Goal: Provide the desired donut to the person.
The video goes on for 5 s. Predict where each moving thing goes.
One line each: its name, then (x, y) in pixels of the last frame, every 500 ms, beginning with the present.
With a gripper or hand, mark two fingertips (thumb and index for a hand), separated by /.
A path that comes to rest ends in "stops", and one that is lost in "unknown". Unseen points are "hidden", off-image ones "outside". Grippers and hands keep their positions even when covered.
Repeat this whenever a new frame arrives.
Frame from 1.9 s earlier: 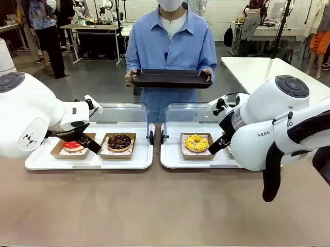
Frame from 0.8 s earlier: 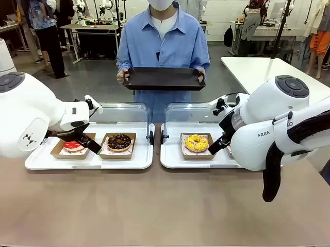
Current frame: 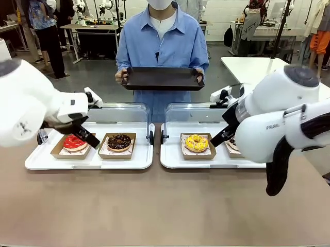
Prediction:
hand on the left: (125, 72)/(123, 81) (125, 72)/(123, 81) (126, 72)/(123, 81) (126, 71)/(124, 80) (126, 71)/(124, 80) (127, 70)/(124, 79) (126, 70)/(124, 80) (126, 70)/(123, 80) (125, 68)/(124, 77) (96, 59)/(90, 65) (71, 78)/(64, 94)
robot's left gripper: (98, 148)/(82, 136) (83, 117)/(66, 104) (75, 94)/(57, 83) (76, 97)/(58, 86) (62, 85)/(59, 79) (3, 69)/(22, 67) (1, 80)/(17, 75) outside/(5, 80) outside/(3, 85) stops
robot's right gripper: (231, 134)/(213, 145) (251, 109)/(232, 122) (261, 86)/(241, 102) (261, 89)/(241, 105) (266, 88)/(261, 99) (296, 78)/(315, 80) (302, 91)/(317, 95) (314, 94)/(326, 99) stops

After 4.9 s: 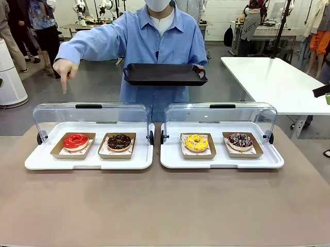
hand on the left: (71, 77)/(65, 94) (69, 80)/(61, 96) (65, 80)/(58, 97) (63, 80)/(57, 97) (68, 78)/(62, 96) (72, 76)/(68, 94) stops
robot's left gripper: outside/(3, 85) outside/(3, 85) outside/(3, 85) outside/(3, 85) outside/(3, 85) outside/(7, 91) (6, 138)/(27, 122) (20, 158)/(39, 140) (35, 159)/(49, 142) (38, 159)/(52, 142) (38, 159)/(52, 142)

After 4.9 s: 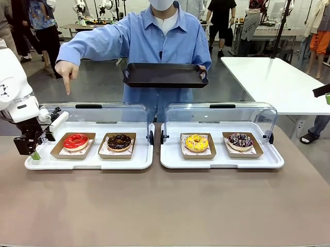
red glazed donut in a paper box: (74, 145) (74, 145) (74, 145) (74, 145) (74, 145) (74, 145) (74, 145) (73, 145) (61, 137) (60, 116) (63, 100)
hand on the left: (73, 79)/(69, 95) (73, 79)/(69, 95) (73, 79)/(69, 95) (73, 80)/(68, 96) (72, 79)/(68, 95) (71, 80)/(67, 95) (73, 80)/(68, 94) (75, 79)/(69, 92) (109, 76)/(105, 83) (127, 71)/(123, 81) (125, 71)/(119, 81)
robot's left gripper: (38, 159)/(52, 142) (40, 164)/(54, 147) (46, 163)/(59, 147) (48, 162)/(61, 147) (53, 161)/(58, 154) (56, 157)/(57, 156) (57, 156)/(57, 156) (54, 155)/(54, 154) (38, 146)/(38, 145) (37, 125)/(37, 125) (41, 109)/(41, 109)

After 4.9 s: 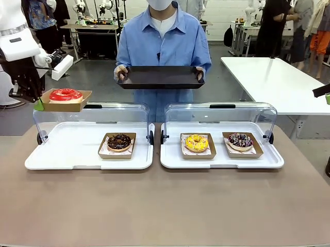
red glazed donut in a paper box: (63, 100) (64, 100) (64, 100) (64, 99) (64, 98) (86, 76) (120, 76) (128, 76) (127, 80) (125, 83) (124, 85)
black serving tray: (161, 77) (157, 82) (155, 85) (154, 88) (154, 91) stops
hand on the left: (126, 70)/(121, 80) (121, 74)/(114, 84) (117, 77)/(109, 87) (116, 79)/(108, 90) (114, 81)/(107, 92) (114, 81)/(107, 92) (114, 81)/(107, 93) (113, 81)/(106, 92) (112, 81)/(105, 92) stops
hand on the right: (196, 68)/(199, 79) (198, 72)/(202, 84) (198, 75)/(203, 87) (198, 77)/(203, 90) (197, 79)/(202, 93) stops
robot's left gripper: (41, 109)/(41, 109) (41, 110)/(41, 109) (41, 110)/(41, 109) (41, 110)/(41, 109) (42, 107)/(42, 107) (62, 75)/(63, 74) (103, 84)/(103, 84) (113, 84)/(113, 83) (112, 85)/(112, 85) (110, 91)/(110, 90) (106, 92)/(111, 83)

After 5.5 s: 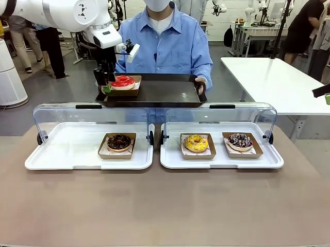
red glazed donut in a paper box: (122, 85) (122, 84) (122, 85) (120, 85) (120, 80) (124, 78) (131, 81) (137, 83) stops
black serving tray: (151, 91) (151, 90) (151, 90) (149, 90) (150, 85) (152, 82) (157, 84) (161, 86) stops
hand on the left: (110, 80)/(104, 92) (109, 79)/(103, 91) (107, 78)/(102, 89) (105, 77)/(100, 89) (105, 73)/(102, 85) (109, 71)/(106, 83) (118, 75)/(115, 85) (124, 78)/(121, 86) stops
hand on the right: (195, 79)/(200, 93) (195, 79)/(200, 92) (194, 78)/(199, 92) (192, 78)/(197, 91) (191, 74)/(196, 86) (191, 73)/(196, 84) (191, 76)/(196, 86) (192, 79)/(196, 87) stops
robot's left gripper: (106, 91)/(112, 79) (105, 91)/(112, 78) (91, 87)/(101, 73) (39, 97)/(55, 80) (21, 102)/(38, 85) (20, 104)/(36, 87) (20, 104)/(36, 87) (20, 104)/(36, 87) (6, 98)/(24, 83) outside/(3, 89) outside

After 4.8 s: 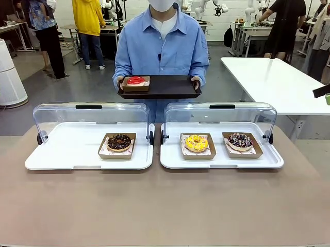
hand on the right: (191, 79)/(196, 89) (190, 78)/(195, 88) (196, 80)/(197, 93) (216, 83)/(219, 93) (244, 87)/(253, 93) (240, 83)/(251, 98) (237, 81)/(246, 99) (235, 79)/(244, 97) stops
robot's left gripper: outside outside/(1, 111) stops
robot's right gripper: (315, 95)/(327, 100) (315, 95)/(326, 100) (315, 95)/(326, 100) (315, 95)/(326, 100) (315, 95)/(326, 100) (315, 95)/(326, 100) (315, 95)/(326, 100) (313, 96)/(324, 102) (288, 108)/(297, 121) (274, 125)/(283, 142) (270, 131)/(279, 149)

